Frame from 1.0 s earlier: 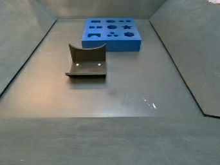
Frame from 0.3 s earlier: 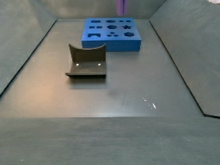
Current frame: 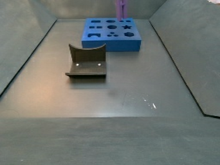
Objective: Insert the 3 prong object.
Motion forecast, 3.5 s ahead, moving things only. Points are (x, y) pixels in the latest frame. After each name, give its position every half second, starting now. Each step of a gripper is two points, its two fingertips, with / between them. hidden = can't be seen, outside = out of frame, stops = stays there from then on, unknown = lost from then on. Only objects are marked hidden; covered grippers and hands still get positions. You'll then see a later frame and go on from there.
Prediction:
purple three-prong peg: (121, 8) (118, 10) (112, 14) (111, 16) (110, 16) (110, 18) (110, 20) (110, 22)
robot gripper: outside outside outside (118, 4)/(107, 1) (116, 4)/(105, 1) (115, 9)/(105, 6) (116, 13)/(105, 10) (116, 16)/(106, 13)

